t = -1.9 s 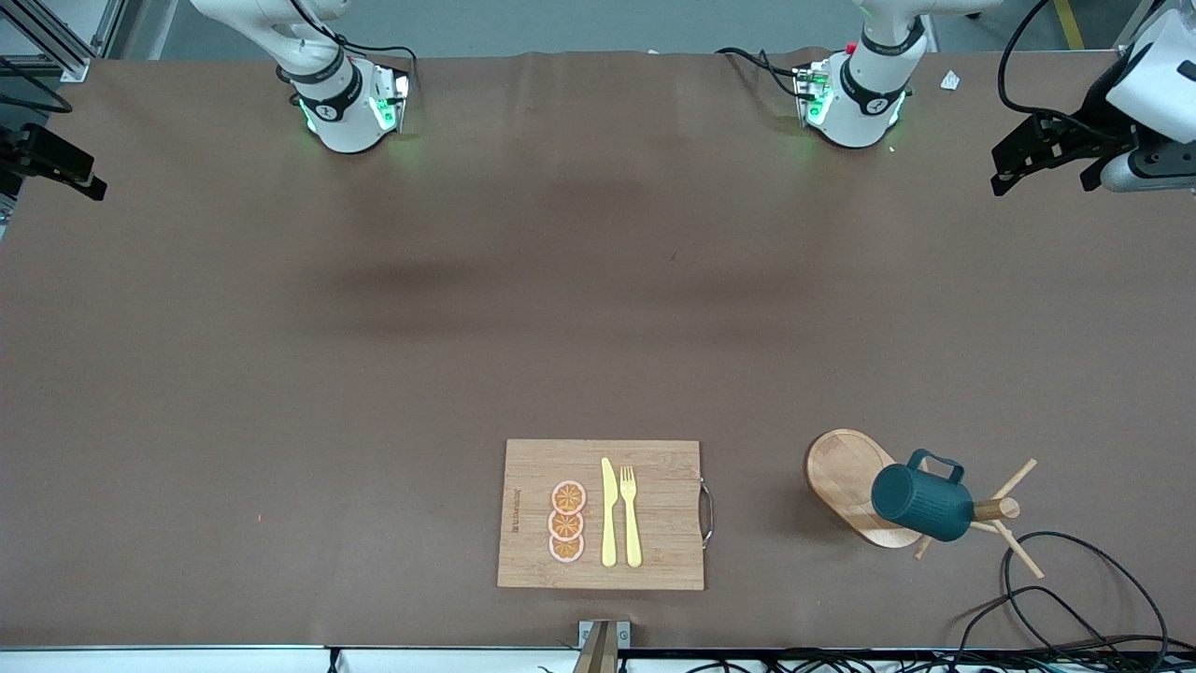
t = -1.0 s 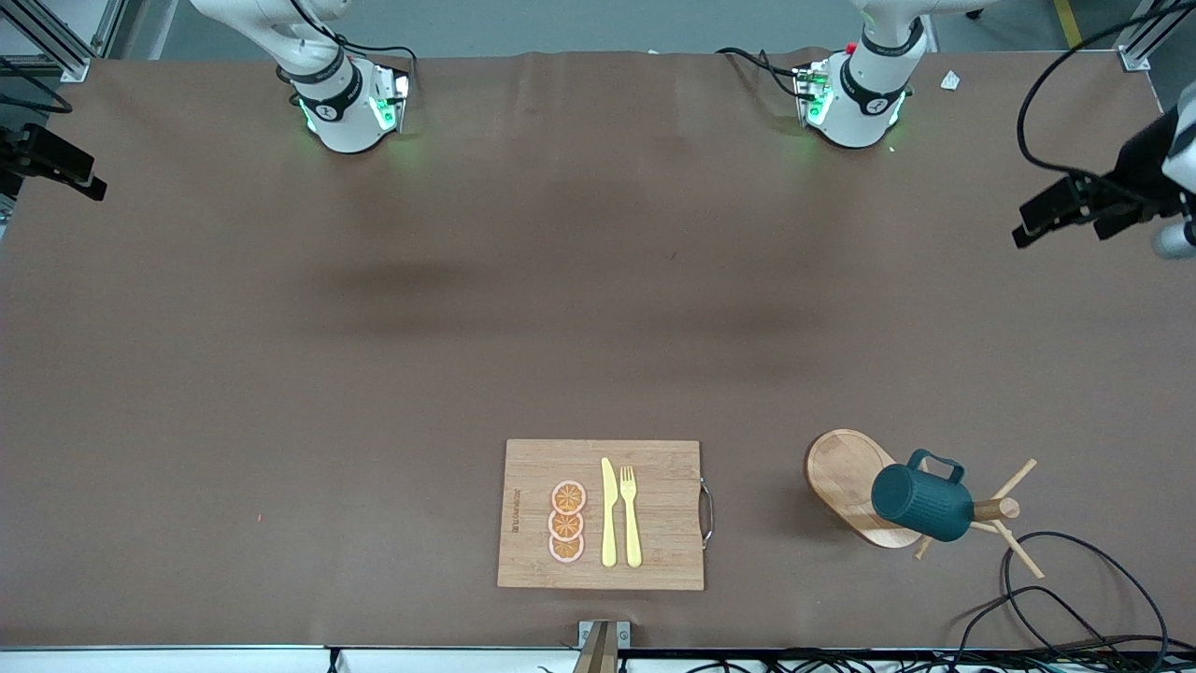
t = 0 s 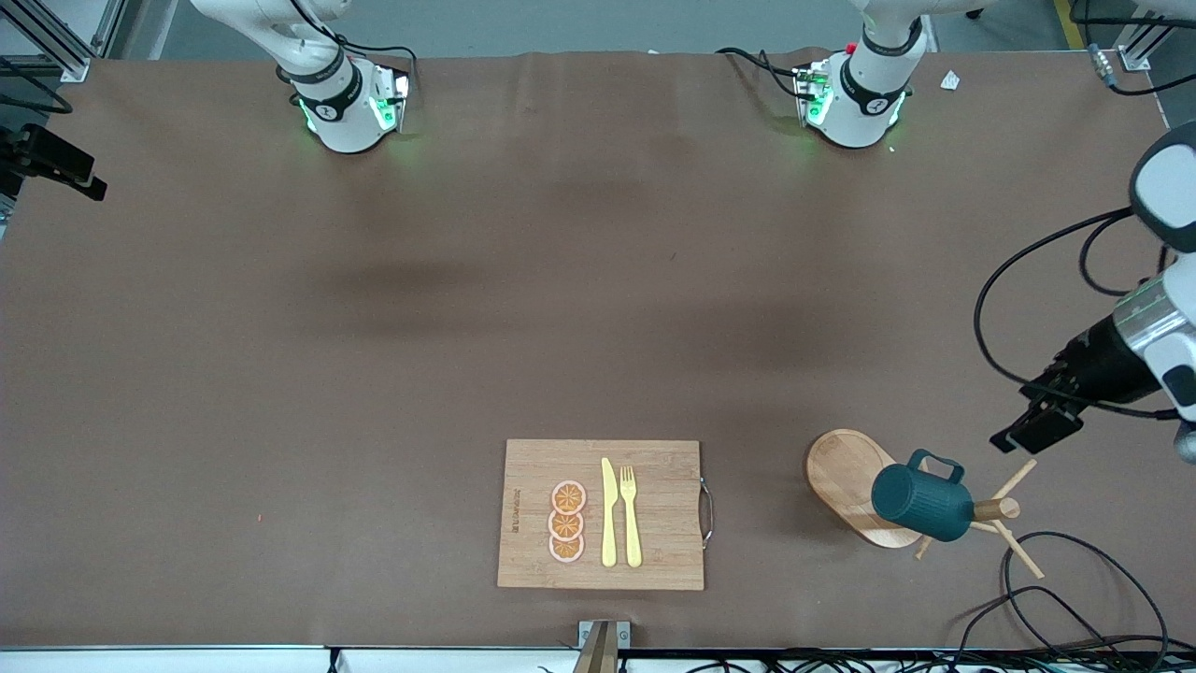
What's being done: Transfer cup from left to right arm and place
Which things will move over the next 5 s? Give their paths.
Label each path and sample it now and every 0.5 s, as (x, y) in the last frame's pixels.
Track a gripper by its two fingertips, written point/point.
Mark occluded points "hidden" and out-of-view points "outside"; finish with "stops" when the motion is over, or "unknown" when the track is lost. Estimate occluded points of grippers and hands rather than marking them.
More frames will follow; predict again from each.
dark teal mug: (921, 499) (921, 499) (921, 499) (921, 503) (921, 509) (921, 510) (921, 510) (919, 511) (913, 511) (896, 504) (814, 472)
robot's left gripper: (998, 447)/(1024, 400) (978, 523)/(980, 467) (957, 543)/(956, 488) (941, 543)/(938, 487) (935, 544)/(926, 486) (933, 544)/(922, 486) (927, 543)/(916, 486) (921, 542)/(911, 488) (917, 544)/(908, 491) (903, 535)/(895, 481) (826, 505)/(824, 451)

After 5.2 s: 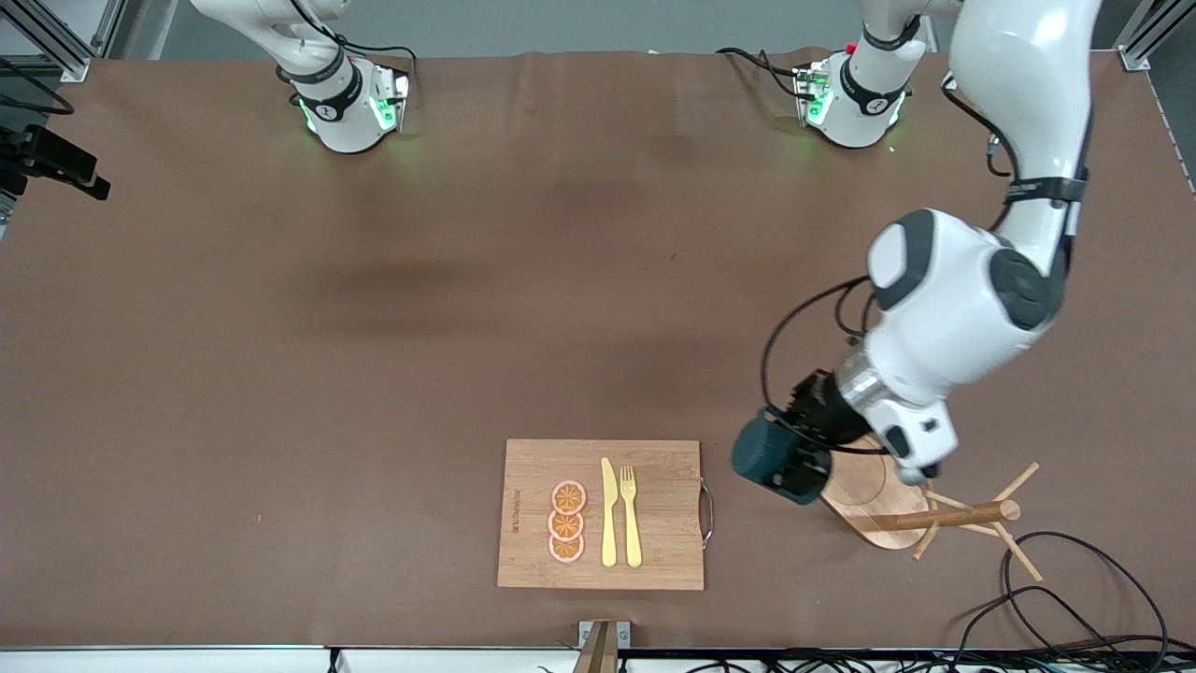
dark teal mug: (779, 458) (688, 416) (642, 392) (608, 371) (585, 357) (569, 344) (553, 333) (541, 327) stops
robot's left gripper: (771, 484)/(778, 432) (665, 430)/(690, 389) (610, 397)/(645, 365) (571, 371)/(610, 345) (547, 354)/(589, 332) (539, 345)/(582, 328) (523, 331)/(568, 323) (519, 329)/(562, 325) (521, 326)/(563, 326) (517, 315)/(565, 316) (525, 272)/(570, 267)
robot's right gripper: (27, 188)/(104, 192) (27, 188)/(105, 192) (26, 188)/(103, 193) (26, 189)/(104, 194) (24, 192)/(103, 194) (25, 192)/(104, 194) (25, 192)/(104, 194) (25, 193)/(104, 195) (28, 197)/(106, 199) (31, 201)/(108, 203) (39, 251)/(112, 256)

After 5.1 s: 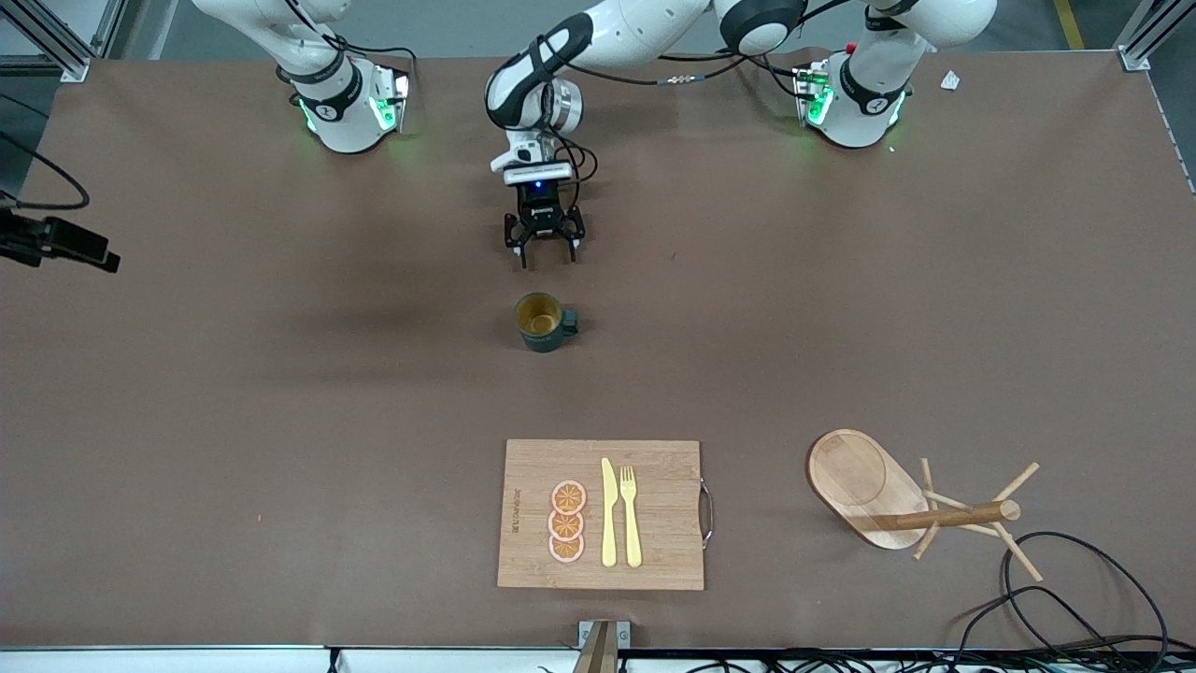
robot's left gripper: (527, 266)/(571, 260) (523, 238)/(567, 227) (518, 207)/(563, 188) (568, 192)/(613, 159) (646, 228)/(694, 186) (745, 268)/(800, 225) (848, 304)/(910, 267) (954, 312)/(1030, 289) (1014, 283)/(1098, 268) (1028, 256)/(1113, 250) (1037, 226)/(1121, 220)
robot's right gripper: (42, 259)/(114, 264) (69, 287)/(136, 296) (144, 299)/(198, 321) (227, 306)/(274, 340) (341, 292)/(372, 340) (453, 276)/(467, 329) (509, 271)/(514, 322) (528, 269)/(530, 317) (539, 276)/(541, 310) (541, 295)/(541, 299) (514, 292)/(516, 295)

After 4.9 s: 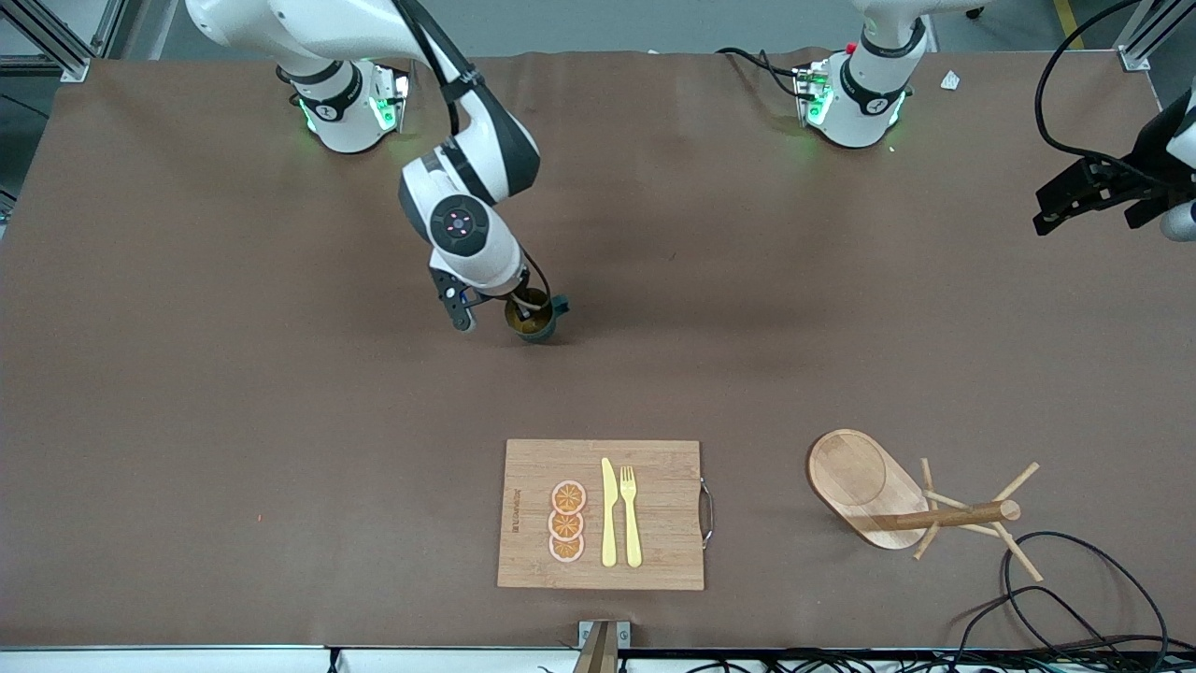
dark teal mug: (533, 314) (473, 303) (384, 294) (304, 303) (267, 321) (262, 335) stops
robot's left gripper: (1039, 229)/(1123, 222) (1035, 223)/(1118, 218) (1033, 220)/(1116, 216) (1007, 214)/(1088, 214) stops
robot's right gripper: (521, 293)/(522, 296) (450, 290)/(452, 292) (358, 298)/(361, 298) (276, 319)/(279, 317) (240, 346)/(242, 342) (249, 354)/(250, 351) (254, 361)/(254, 358) (253, 368)/(258, 350) (236, 368)/(257, 321) (172, 345)/(211, 300) (103, 327)/(158, 289)

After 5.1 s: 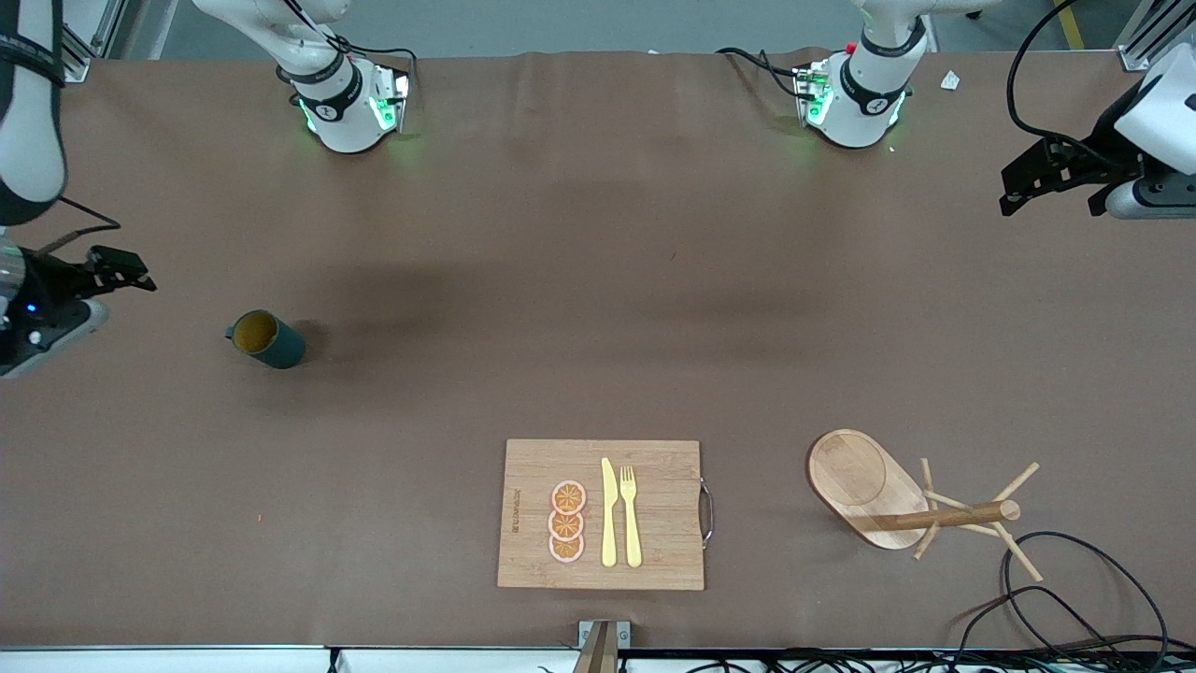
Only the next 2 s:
robot's right gripper: (91, 322)/(148, 285) (54, 310)/(124, 285) (59, 278)/(130, 267) (42, 249)/(119, 249) (41, 207)/(116, 214)

